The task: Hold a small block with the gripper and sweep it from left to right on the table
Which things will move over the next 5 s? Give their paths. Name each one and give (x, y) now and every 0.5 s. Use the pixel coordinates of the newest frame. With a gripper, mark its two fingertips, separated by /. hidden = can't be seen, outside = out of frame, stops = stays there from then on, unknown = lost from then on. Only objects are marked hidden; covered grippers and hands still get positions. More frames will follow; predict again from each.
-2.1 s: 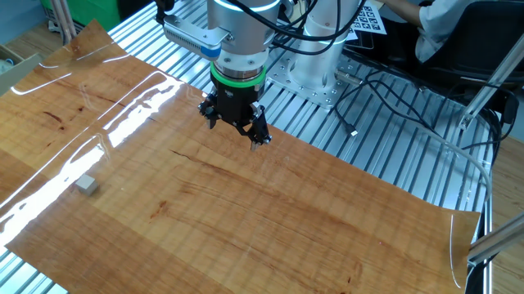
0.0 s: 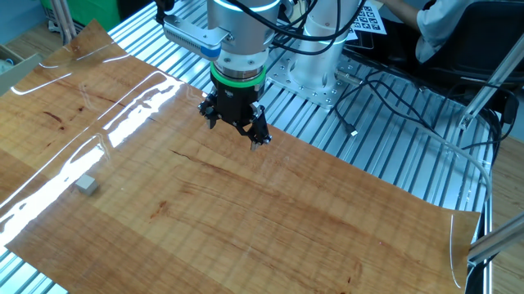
gripper: (254, 147)/(213, 126) (251, 146)/(220, 131) (243, 147)/(229, 140) (237, 146)/(237, 146) (237, 147)/(237, 147) (237, 151)/(237, 151) (228, 158)/(228, 158) (199, 168)/(199, 168) (173, 170)/(173, 170) (153, 172)/(153, 172) (154, 174)/(154, 174)

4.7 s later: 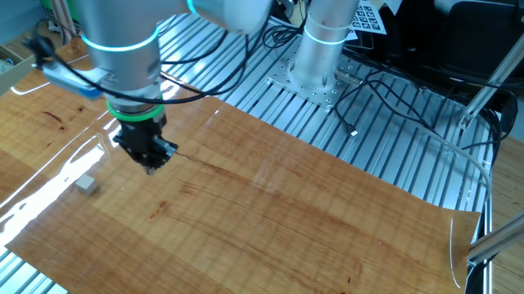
gripper: (151, 173)/(151, 173) (153, 173)/(153, 173) (152, 175)/(152, 175) (153, 174)/(153, 174) (153, 175)/(153, 175) (140, 178)/(140, 178) (122, 182)/(116, 179) (109, 186)/(101, 182) (94, 189)/(86, 185) (93, 193)/(78, 185) (95, 193)/(74, 183)

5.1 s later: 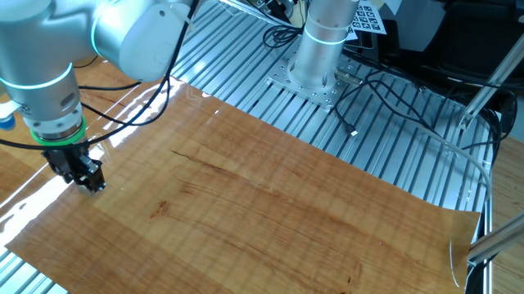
small gray block: (86, 185) (86, 185) (86, 185) (86, 185) (87, 185) (87, 186) (88, 186) (88, 187) (91, 189) (95, 193) (101, 197)
gripper: (95, 193)/(73, 183) (94, 193)/(72, 183) (98, 193)/(76, 182) (98, 194)/(77, 185) (95, 195)/(81, 188) (93, 194)/(83, 189) (93, 194)/(83, 189) (93, 195)/(83, 190) (95, 196)/(85, 192) (100, 201)/(90, 196) (105, 205)/(95, 200)

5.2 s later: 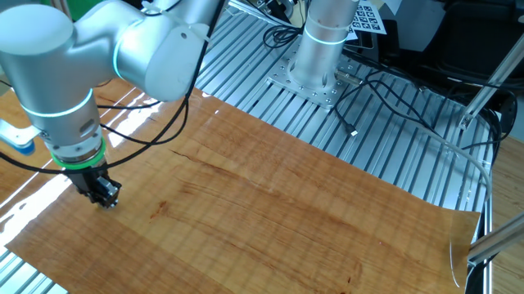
small gray block: (103, 199) (111, 205) (114, 207) (115, 208) (120, 211) (124, 212) (131, 217) (138, 221) (140, 224) (141, 227) (145, 228)
gripper: (109, 209)/(99, 203) (116, 213)/(107, 207) (118, 214)/(109, 208) (119, 216)/(110, 210) (122, 217)/(113, 211) (125, 218)/(115, 212) (131, 224)/(122, 217) (139, 227)/(131, 219) (142, 229)/(134, 221) (144, 231)/(136, 223) (147, 232)/(139, 225)

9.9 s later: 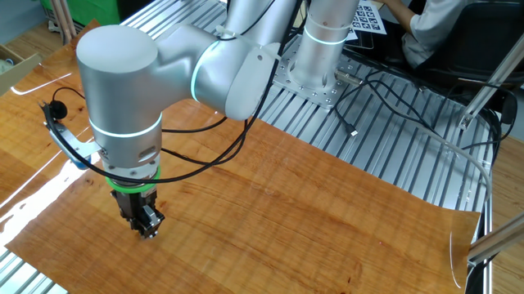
small gray block: (145, 231) (144, 231) (143, 231) (142, 231) (141, 231) (140, 231) (140, 231) (141, 232) (143, 234) (146, 237) (151, 240)
gripper: (145, 237)/(138, 229) (143, 237)/(136, 229) (143, 237)/(135, 229) (144, 237)/(135, 229) (144, 236)/(134, 230) (145, 236)/(135, 230) (145, 235)/(135, 230) (146, 237)/(136, 232) (148, 240)/(138, 234) (151, 244)/(141, 237) (155, 247)/(145, 240)

